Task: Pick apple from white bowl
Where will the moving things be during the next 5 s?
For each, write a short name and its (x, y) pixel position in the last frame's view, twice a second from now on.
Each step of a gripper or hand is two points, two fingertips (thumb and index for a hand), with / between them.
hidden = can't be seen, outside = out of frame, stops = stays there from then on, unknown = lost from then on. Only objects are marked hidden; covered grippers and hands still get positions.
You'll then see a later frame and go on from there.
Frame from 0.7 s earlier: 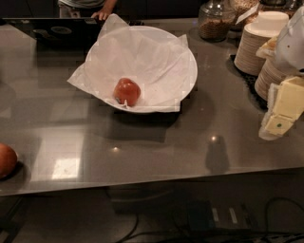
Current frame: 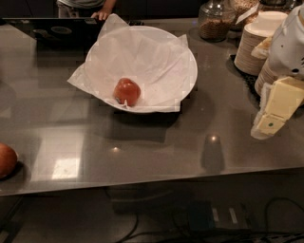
robot gripper: (258, 135)/(254, 53) (236, 118)/(231, 37) (214, 100)/(209, 21) (196, 89)/(191, 12) (178, 93)/(177, 23) (159, 97)/(161, 38) (148, 92)/(150, 48) (146, 90)/(148, 51) (142, 89)/(144, 56) (138, 88)/(139, 62) (135, 88)/(136, 64)
hand on the left: outside outside outside (54, 18)/(43, 21) (53, 19)/(43, 21) (59, 16)/(50, 20) (76, 15)/(77, 19) (77, 15)/(76, 19) (78, 14)/(78, 18) stops

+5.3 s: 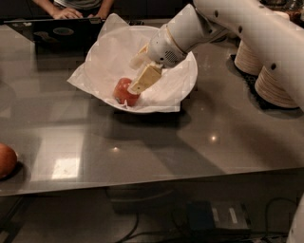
red apple: (127, 92) (127, 92) (127, 92) (127, 92) (127, 92) (127, 92) (127, 93) (129, 91) (132, 86) (141, 77) (150, 68)
robot gripper: (132, 91)/(132, 65) (128, 94)/(128, 69) (125, 98)/(125, 73) (124, 102)/(125, 76) (124, 103)/(125, 78) (124, 103)/(125, 80) (124, 103)/(124, 81) (125, 102)/(126, 80) (128, 98)/(129, 75) (138, 90)/(137, 65) (147, 82)/(145, 54)
hand on the left: (79, 14)/(82, 18) (78, 14)/(81, 18) (78, 14)/(82, 18) (78, 14)/(81, 18) (78, 13)/(80, 18) (78, 10)/(79, 15) (79, 11)/(79, 17) (78, 9)/(78, 15) (78, 12)/(78, 17) (76, 12)/(77, 17) (74, 12)/(76, 18)

